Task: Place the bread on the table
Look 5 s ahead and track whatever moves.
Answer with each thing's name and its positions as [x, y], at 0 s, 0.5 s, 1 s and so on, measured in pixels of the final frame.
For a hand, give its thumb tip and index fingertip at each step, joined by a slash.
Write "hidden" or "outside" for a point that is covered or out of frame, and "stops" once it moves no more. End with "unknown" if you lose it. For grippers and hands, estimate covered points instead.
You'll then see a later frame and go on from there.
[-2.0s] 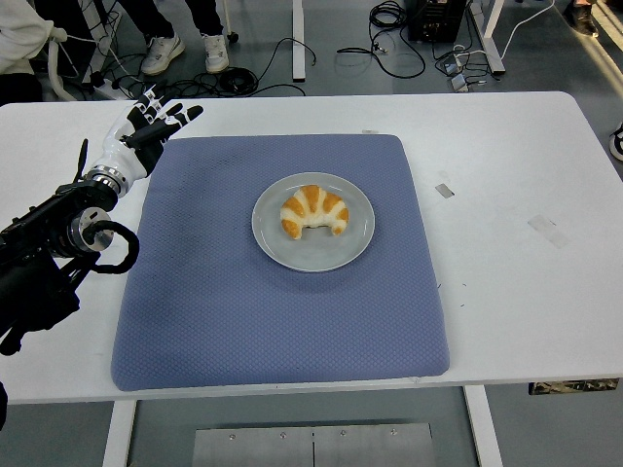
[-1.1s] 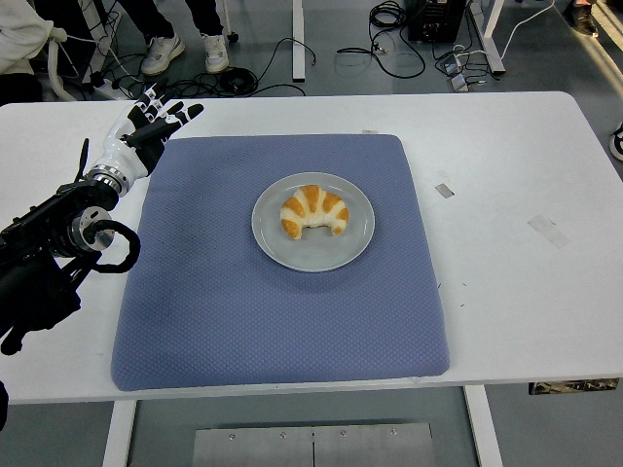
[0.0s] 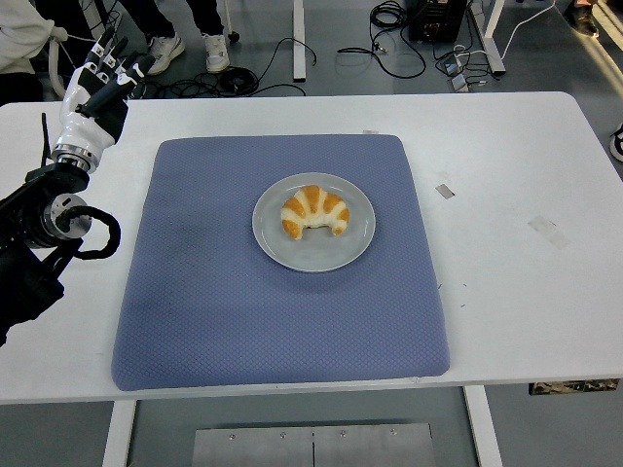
striped croissant bread: [314, 211] [314, 211] [314, 211] [314, 211] [314, 211] [314, 211] [314, 211] [314, 213] [310, 227] [295, 206] [237, 179]
black and white robot hand: [153, 58]/[111, 28] [192, 85]/[152, 48] [258, 109]/[236, 46] [278, 157]/[294, 80] [286, 198]/[322, 126] [300, 234]/[342, 168] [301, 239]/[340, 175] [307, 244]/[344, 184] [307, 240]/[335, 205] [299, 211]/[320, 189] [241, 183]/[260, 159]

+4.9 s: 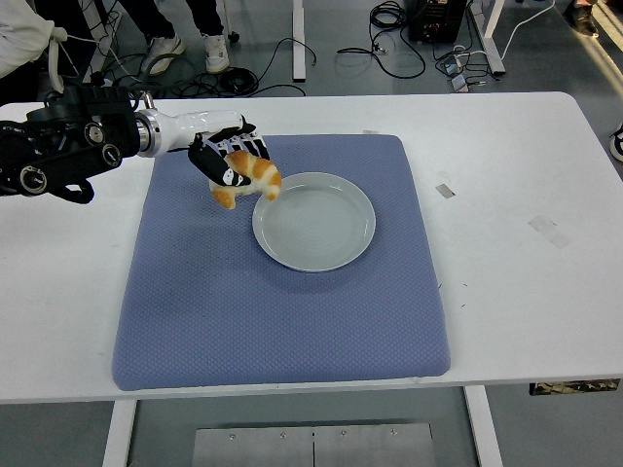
striped croissant bread: [245, 178] [199, 186] [193, 199] [189, 206] stops
black and white robot hand: [249, 182]/[269, 159] [204, 188]/[221, 164] [196, 201]/[213, 177] [193, 207]/[211, 165] [193, 189]/[209, 116] [208, 142]/[197, 68] [214, 122]/[192, 58] [196, 107]/[173, 61] [184, 97]/[159, 67] [171, 90]/[147, 66] [162, 89]/[138, 65]

